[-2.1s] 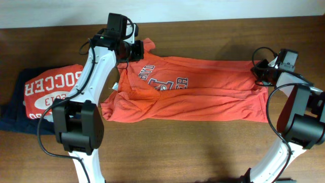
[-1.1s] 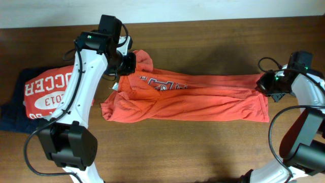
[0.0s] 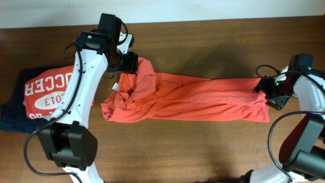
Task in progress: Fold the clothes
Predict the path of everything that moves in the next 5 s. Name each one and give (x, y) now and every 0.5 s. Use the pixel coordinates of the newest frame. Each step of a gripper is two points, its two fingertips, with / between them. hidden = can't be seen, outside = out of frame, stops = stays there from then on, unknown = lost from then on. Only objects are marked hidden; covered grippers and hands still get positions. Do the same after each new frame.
orange-red t-shirt: (183, 98) (183, 98) (182, 99) (178, 100) (178, 101) (177, 102) (178, 105) (179, 105) (179, 105) (179, 105) (196, 104)
robot's left gripper: (121, 67)/(137, 68) (139, 77)/(147, 80) (129, 89)/(129, 89) (112, 87)/(115, 88) (121, 76)/(128, 77) (114, 87)/(114, 87) (99, 90)/(109, 90) (100, 84)/(110, 84) (96, 78)/(110, 78) stops
robot's right gripper: (252, 91)/(265, 102) (246, 90)/(260, 102) (246, 91)/(260, 102) (253, 96)/(257, 98) (244, 95)/(244, 95) (252, 100)/(252, 100) (257, 103)/(258, 104) (267, 81)/(277, 95) (267, 98)/(279, 109) (248, 99)/(253, 103) (282, 107)/(282, 107)

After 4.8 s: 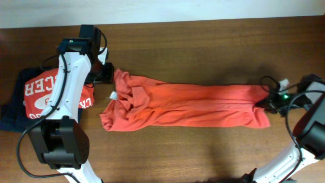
orange-red t-shirt: (179, 105) (222, 103) (208, 103) (194, 103) (188, 103) (188, 103) (195, 103) (206, 104) (216, 103) (214, 101) (212, 98)
robot's left gripper: (96, 82)/(111, 82) (92, 67)/(108, 67) (86, 51)/(103, 51) (86, 52)/(103, 52) (86, 51)/(103, 51) (91, 51)/(109, 51) (144, 68)/(157, 74) (122, 66)/(135, 68) (106, 59)/(120, 61) (106, 62)/(120, 63) (120, 54)/(133, 55)
robot's right gripper: (258, 106)/(258, 106) (290, 86)/(290, 86) (200, 81)/(201, 81) (169, 91)/(187, 87) (175, 104)/(175, 104) (173, 100)/(174, 100) (229, 96)/(244, 103) (216, 104)/(217, 104) (257, 80)/(258, 80) (201, 96)/(206, 96) (197, 83)/(216, 83)

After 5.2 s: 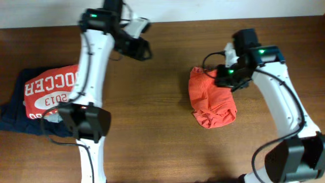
orange-red t-shirt: (211, 97) (212, 98) (212, 98) (209, 96) (205, 93) (205, 93) (211, 94) (228, 98) (243, 102) (242, 102) (239, 101)
robot's left gripper: (142, 52)/(153, 56) (179, 68)/(186, 75) (198, 80)/(203, 88) (193, 79)/(197, 83) (159, 45)/(171, 51) (155, 53)/(169, 60) (140, 41)/(157, 50) (140, 41)/(158, 50) (179, 53)/(194, 63) (218, 84)/(229, 96) (224, 100)/(224, 101)
robot's right gripper: (216, 83)/(224, 84) (220, 108)/(222, 109) (219, 113)/(221, 114) (219, 118)/(220, 119) (214, 106)/(224, 109) (222, 91)/(229, 94) (206, 100)/(206, 100) (250, 111)/(250, 111) (252, 92)/(259, 97) (254, 97)/(261, 104) (253, 98)/(260, 105)

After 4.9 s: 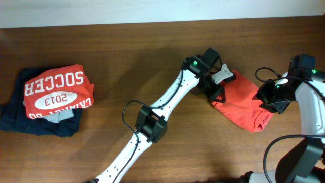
orange-red t-shirt: (242, 102) (230, 101) (212, 91) (201, 85) (201, 85) (203, 90) (205, 94) (207, 97) (207, 102) (152, 34) (86, 39)
robot's left gripper: (224, 97)/(227, 101) (209, 101)/(209, 101) (177, 82)/(184, 82) (125, 29)/(154, 35) (132, 44)/(155, 50) (155, 57)/(172, 62) (176, 73)/(190, 80) (193, 87)/(206, 93) (198, 96)/(200, 96) (135, 32)/(139, 32) (75, 43)/(79, 41)
robot's right gripper: (253, 98)/(260, 105) (253, 98)/(260, 105) (253, 98)/(260, 104) (251, 98)/(261, 105) (229, 91)/(232, 93) (210, 99)/(210, 99) (218, 106)/(218, 106) (218, 106)/(219, 106) (222, 111)/(222, 111) (230, 100)/(231, 101) (230, 103)/(231, 104)

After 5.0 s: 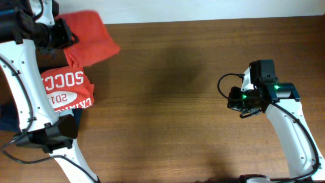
orange-red t-shirt: (86, 39) (75, 63) (58, 78) (54, 80) (51, 78) (49, 79) (47, 82) (53, 84) (51, 85) stops
robot's left gripper: (75, 43)/(79, 41) (67, 67)/(72, 66) (48, 92)/(49, 89) (38, 89)/(41, 86) (21, 92)/(34, 80) outside/(4, 70) (40, 75)/(40, 75) (58, 90)/(58, 90) (44, 71)/(76, 73) (51, 81)/(86, 86) (51, 81)/(86, 86)
robot's right gripper: (230, 103)/(231, 104) (230, 104)/(231, 105) (230, 103)/(231, 104) (230, 105)/(231, 105) (230, 105)/(231, 105) (230, 105)/(231, 105) (229, 106)/(230, 106) (229, 107)/(230, 108) (246, 60)/(263, 59) (240, 75)/(272, 74) (241, 79)/(273, 74)

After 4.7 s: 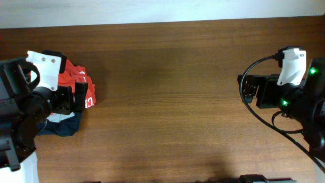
robot's left gripper: (51, 81)/(86, 86) (51, 81)/(86, 86) (51, 82)/(87, 87) (51, 82)/(87, 87) (51, 82)/(87, 87) (57, 82)/(92, 89) (83, 114)/(112, 121) (89, 125)/(116, 131) (91, 121)/(118, 126) stops
robot's right gripper: (239, 78)/(269, 77) (247, 90)/(285, 78) (218, 124)/(242, 115) stops

